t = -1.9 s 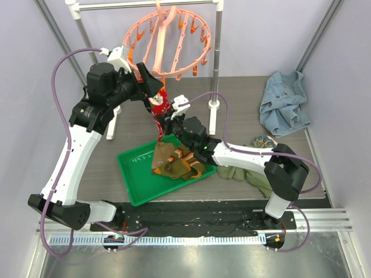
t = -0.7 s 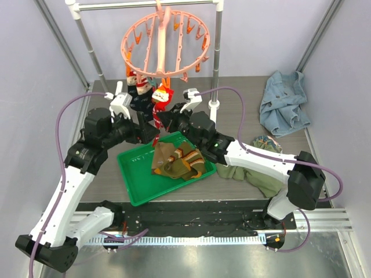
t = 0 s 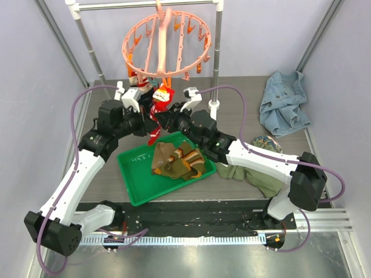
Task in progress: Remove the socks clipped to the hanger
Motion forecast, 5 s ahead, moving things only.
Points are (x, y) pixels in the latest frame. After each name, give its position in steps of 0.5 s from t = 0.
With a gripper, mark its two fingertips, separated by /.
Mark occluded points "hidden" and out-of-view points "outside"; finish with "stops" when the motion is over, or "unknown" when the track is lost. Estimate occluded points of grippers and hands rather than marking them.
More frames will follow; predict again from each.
red Christmas sock: (159, 112) (158, 114) (158, 116) (158, 116) (157, 124) (155, 134) (155, 145) (154, 160) (148, 170) stops
robot's left gripper: (157, 124)/(157, 124) (158, 130)/(158, 130) (159, 131)/(159, 131) (160, 131)/(160, 131) (160, 131)/(160, 131) (157, 133)/(157, 133) (154, 141)/(154, 141) (153, 165)/(157, 163) (140, 147)/(156, 140) (139, 124)/(155, 118) (149, 96)/(158, 93)
robot's right gripper: (156, 114)/(158, 113) (163, 92)/(177, 91) (161, 82)/(174, 80) (158, 85)/(171, 82) (162, 82)/(164, 82) stops

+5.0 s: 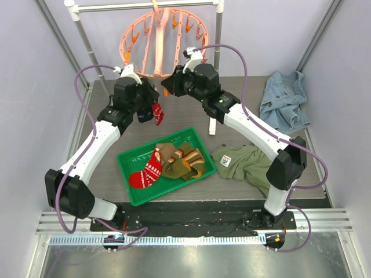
red Christmas sock: (157, 107) (161, 108) (166, 109) (168, 111) (169, 114) (167, 115) (167, 116) (164, 117) (163, 117) (164, 118) (165, 130)
navy Christmas sock: (145, 102) (149, 101) (149, 105) (154, 104) (153, 106) (150, 102) stops
navy Christmas sock: hidden hidden (137, 103) (145, 100) (143, 103) (140, 96) (137, 95) (138, 93) (138, 98) (137, 92) (137, 95)
robot's left gripper: (151, 96)/(158, 93) (158, 93)/(159, 93) (162, 91)/(163, 91) (165, 94)/(166, 94) (160, 91)/(168, 88) (154, 81)/(167, 78) (150, 81)/(164, 79) (150, 85)/(163, 83) (154, 83)/(158, 82) (156, 81)/(157, 81) (155, 79)/(156, 79)
robot's right gripper: (163, 83)/(166, 83) (167, 92)/(180, 88) (173, 104)/(187, 96) (160, 110)/(170, 104) (171, 106)/(171, 106) (168, 106)/(168, 106) (167, 106)/(168, 106) (165, 108)/(165, 108) (164, 108)/(165, 108) (166, 109)/(166, 109) (168, 116)/(168, 116)

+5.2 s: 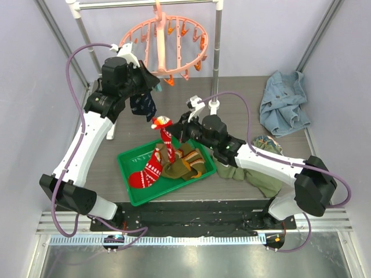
red Christmas sock: (166, 136) (169, 165) (171, 161) (172, 157) stops
navy Christmas sock: (148, 101) (150, 105) (154, 106) (155, 105) (156, 106) (159, 110) (159, 112) (157, 113) (156, 114) (156, 114) (158, 118)
navy Christmas sock: (137, 97) (140, 98) (144, 102) (146, 103) (146, 102) (146, 99) (141, 99) (138, 101) (139, 102) (145, 97) (142, 100)
robot's left gripper: (157, 80)/(158, 80) (161, 81)/(163, 81) (164, 84)/(168, 83) (165, 83)/(170, 82) (164, 84)/(171, 83) (155, 84)/(168, 81) (141, 86)/(155, 82) (133, 87)/(145, 81) (140, 84)/(150, 79) (145, 82)/(151, 80) (148, 80)/(148, 80)
robot's right gripper: (167, 127)/(167, 127) (170, 165)/(175, 164) (164, 143)/(177, 140) (150, 123)/(165, 118) (157, 108)/(157, 108) (159, 112)/(159, 112) (160, 112)/(160, 112) (157, 115)/(157, 115) stops

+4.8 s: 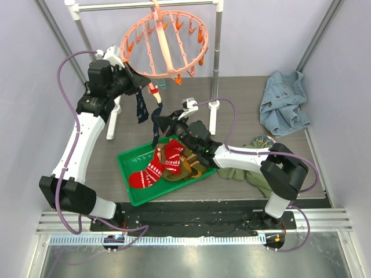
navy Christmas sock: (157, 115) (162, 125) (165, 153) (164, 157) stops
navy Christmas sock: (141, 101) (145, 97) (141, 102) (142, 103) (143, 105) (143, 105) (146, 106) (146, 110) (145, 113) stops
robot's left gripper: (148, 80)/(148, 80) (148, 80)/(148, 80) (149, 80)/(149, 80) (151, 80)/(152, 79) (154, 79)/(154, 79) (155, 79)/(156, 79) (155, 79)/(156, 79) (146, 77)/(155, 73) (133, 82)/(145, 77) (132, 82)/(144, 77) (135, 84)/(146, 79)
robot's right gripper: (156, 117)/(156, 117) (160, 122)/(160, 122) (161, 151)/(161, 151) (167, 157)/(176, 155) (154, 128)/(170, 122) (135, 112)/(152, 106) (148, 102)/(148, 102) (147, 110)/(147, 110) (144, 113)/(144, 113) stops

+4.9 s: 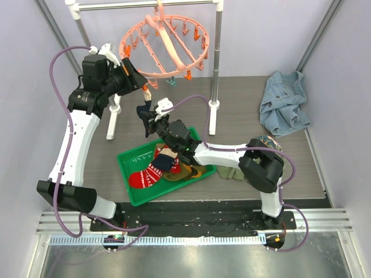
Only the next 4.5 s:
navy Christmas sock: (145, 113) (146, 115) (147, 122) (150, 133) (156, 151) (163, 164) (169, 167) stops
robot's left gripper: (135, 84)/(146, 80) (138, 83)/(146, 80) (141, 81)/(142, 81) (138, 81)/(145, 78) (134, 85)/(152, 76) (126, 105)/(145, 98) (128, 126)/(145, 120) (137, 133)/(152, 132) (138, 138)/(152, 138) (137, 137)/(151, 137)
robot's right gripper: (143, 112)/(143, 112) (142, 112)/(142, 112) (144, 115)/(144, 115) (146, 124)/(146, 124) (148, 142)/(148, 142) (167, 158)/(167, 158) (160, 158)/(179, 157) (186, 142)/(207, 141) (211, 137)/(230, 138) (210, 138)/(229, 138)

